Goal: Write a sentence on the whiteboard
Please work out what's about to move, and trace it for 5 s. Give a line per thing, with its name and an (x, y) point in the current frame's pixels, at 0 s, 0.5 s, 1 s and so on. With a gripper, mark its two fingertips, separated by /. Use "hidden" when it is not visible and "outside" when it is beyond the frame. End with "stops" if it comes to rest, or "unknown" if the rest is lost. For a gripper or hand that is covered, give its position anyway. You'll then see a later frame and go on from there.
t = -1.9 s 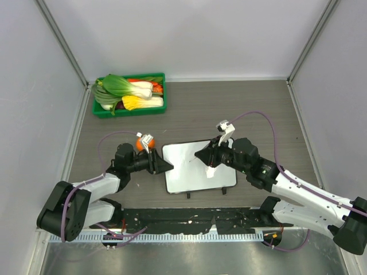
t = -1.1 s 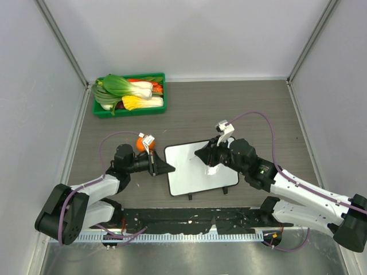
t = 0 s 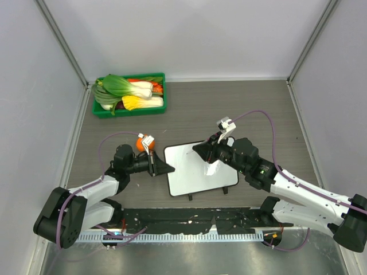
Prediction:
pink marker: (201, 146) (201, 146) (199, 146) (195, 148) (193, 146) (194, 143) (192, 145) (191, 146) (194, 149) stops
robot's right gripper: (194, 147)/(196, 146) (194, 147)/(196, 146) (193, 147)/(195, 146) (187, 150)/(190, 149) (186, 148)/(189, 146) (188, 145)/(190, 143) (185, 145)/(188, 144) (184, 147)/(187, 146) (188, 149)/(190, 148) (187, 152)/(189, 151) (184, 152)/(187, 151)

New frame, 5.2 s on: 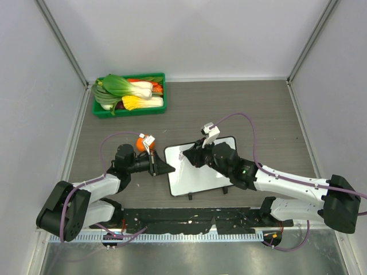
pink marker: (192, 150) (193, 147) (195, 147) (196, 149) (196, 151) (196, 150) (198, 148) (197, 151) (198, 151) (199, 149) (200, 149)
robot's right gripper: (184, 152)/(187, 151) (188, 147)/(190, 146) (189, 148)/(191, 147) (189, 150)/(191, 149) (189, 152)/(192, 151) (190, 150)/(192, 150) (192, 148)/(195, 147) (192, 150)/(195, 149) (192, 152)/(194, 151) (193, 149)/(196, 148) (195, 148)/(197, 147)

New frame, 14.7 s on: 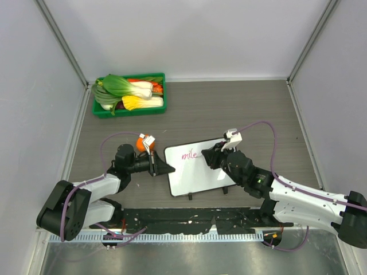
pink marker: (209, 151) (211, 150) (211, 151) (212, 147) (215, 140) (219, 139) (219, 142) (217, 142) (217, 142) (217, 145) (217, 147)
robot's right gripper: (204, 150)/(206, 150) (206, 149)/(209, 148) (207, 151)/(210, 151) (204, 148)/(207, 148) (215, 134)/(217, 134) (210, 144)/(213, 143) (213, 143)/(216, 143) (211, 142)/(214, 142) (211, 142)/(214, 142) (212, 145)/(214, 145) (211, 148)/(213, 148)

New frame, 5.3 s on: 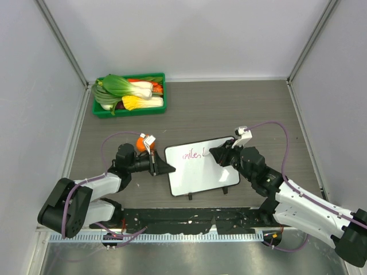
pink marker: (217, 148) (219, 146) (220, 144) (219, 144) (220, 146) (220, 147) (220, 145) (220, 143) (221, 143) stops
robot's right gripper: (211, 149)/(214, 149) (212, 149)/(214, 149) (214, 145)/(217, 145) (213, 145)/(216, 145) (215, 147)/(217, 147) (214, 148)/(217, 148) (214, 143)/(217, 143) (214, 143)/(216, 143) (215, 143)/(217, 143) (218, 142)/(221, 142) (218, 141)/(221, 141)

